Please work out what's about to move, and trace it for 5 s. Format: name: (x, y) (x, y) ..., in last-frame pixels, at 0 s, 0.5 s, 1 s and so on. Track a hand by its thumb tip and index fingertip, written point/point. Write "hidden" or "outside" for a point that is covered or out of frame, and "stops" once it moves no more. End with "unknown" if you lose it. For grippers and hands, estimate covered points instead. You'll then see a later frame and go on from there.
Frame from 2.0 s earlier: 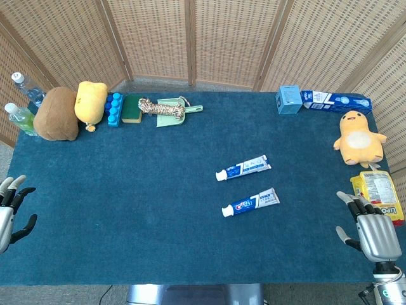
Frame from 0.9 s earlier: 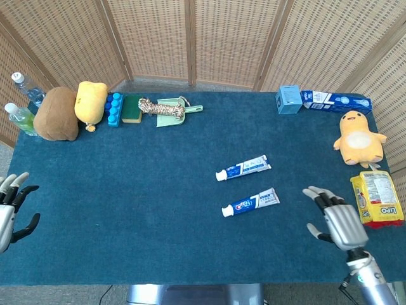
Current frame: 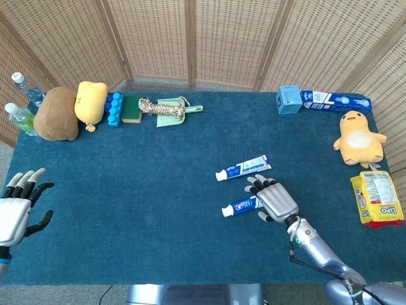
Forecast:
blue and white Crest toothpaste tube: (252, 203) (252, 203) (252, 203) (247, 209) (252, 209) (262, 215) (242, 221) (226, 224) (215, 225) (211, 226) (207, 225)
left robot hand: (51, 211)/(54, 184) (51, 212)/(54, 185) (51, 212)/(53, 185) (48, 212)/(49, 185) (50, 213)/(52, 185) (85, 214)/(93, 188) (128, 213)/(138, 189) (152, 218)/(166, 195) (164, 221)/(176, 201) (169, 224)/(180, 205) (173, 223)/(183, 208)
right robot hand: (259, 213)/(246, 189) (259, 212)/(246, 192) (258, 212)/(246, 194) (251, 216)/(243, 203) (253, 215)/(249, 203) (261, 220)/(261, 207) (240, 226)/(241, 213) (225, 229)/(225, 215) (214, 231)/(214, 217) (211, 232)/(210, 218) (206, 231)/(206, 217)

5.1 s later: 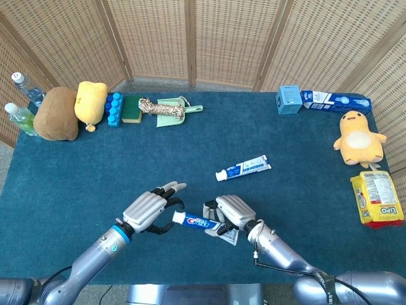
blue and white Crest toothpaste tube: (206, 225) (204, 226) (206, 226) (215, 220) (217, 218) (225, 214) (231, 217) (225, 213) stops
left robot hand: (173, 223)/(183, 208) (174, 222)/(184, 206) (175, 223)/(182, 210) (171, 217)/(176, 210) (171, 217)/(173, 213) (153, 208)/(160, 195) (111, 201)/(116, 185) (94, 201)/(99, 184) (86, 201)/(91, 184) (77, 204)/(82, 188) (77, 207)/(82, 189)
right robot hand: (206, 231)/(206, 217) (205, 232)/(204, 218) (206, 231)/(206, 218) (215, 225)/(216, 213) (217, 223)/(218, 210) (223, 218)/(225, 206) (232, 221)/(231, 208) (240, 221)/(225, 192) (236, 203)/(227, 177) (237, 187)/(229, 161) (235, 181)/(230, 159)

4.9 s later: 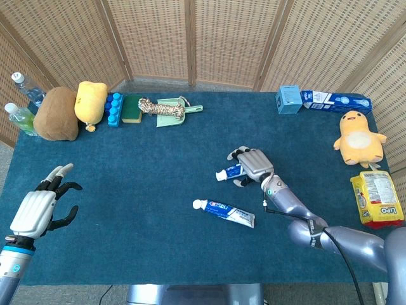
blue and white toothpaste tube: (244, 168) (246, 170) (253, 179) (253, 179) (253, 179) (253, 179) (253, 178) (253, 177) (253, 177) (252, 177) (250, 180)
right robot hand: (235, 181)/(228, 158) (237, 183)/(239, 164) (246, 193)/(246, 173) (252, 193)/(242, 169) (252, 193)/(239, 171) (248, 192)/(237, 175) (250, 188)/(240, 172) (252, 186)/(242, 171) (254, 185)/(244, 171) (253, 185)/(245, 172) (249, 186)/(244, 175)

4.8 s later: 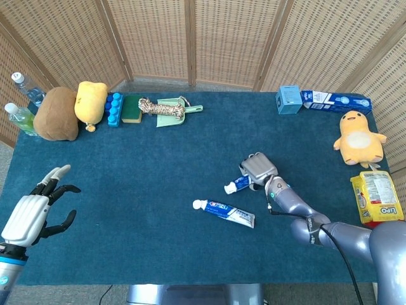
blue and white toothpaste tube: (251, 179) (249, 182) (254, 192) (247, 202) (232, 208) (222, 212) (218, 213) stops
left robot hand: (75, 211)/(80, 191) (78, 213)/(84, 194) (102, 211)/(110, 193) (141, 210)/(150, 193) (170, 208)/(180, 193) (177, 208)/(189, 192) (180, 211)/(192, 194) (183, 215)/(195, 196) (185, 213)/(193, 202) stops
right robot hand: (250, 186)/(244, 174) (246, 188)/(245, 177) (250, 196)/(251, 185) (243, 206)/(245, 194) (229, 211)/(231, 199) (219, 216)/(221, 204) (214, 217)/(216, 205) (211, 219)/(212, 207) stops

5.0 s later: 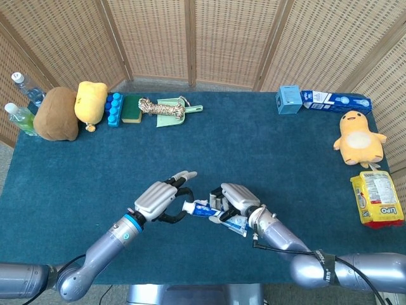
blue and white toothpaste tube: (216, 215) (217, 211) (218, 205) (220, 201) (224, 195) (227, 192) (232, 186) (239, 180) (233, 180) (226, 182) (227, 182)
left robot hand: (186, 212)/(192, 201) (184, 210)/(190, 199) (182, 209)/(189, 197) (182, 210)/(189, 198) (183, 212)/(189, 204) (181, 211)/(186, 203) (148, 201)/(153, 191) (99, 195)/(103, 182) (69, 196)/(73, 181) (60, 203)/(63, 184) (48, 218)/(50, 196)
right robot hand: (210, 217)/(213, 205) (209, 212)/(213, 200) (211, 205)/(215, 194) (213, 200)/(218, 189) (217, 195)/(223, 185) (220, 191)/(226, 182) (225, 186)/(232, 179) (234, 181)/(242, 174) (240, 178)/(248, 161) (256, 180)/(261, 151) (285, 191)/(285, 163)

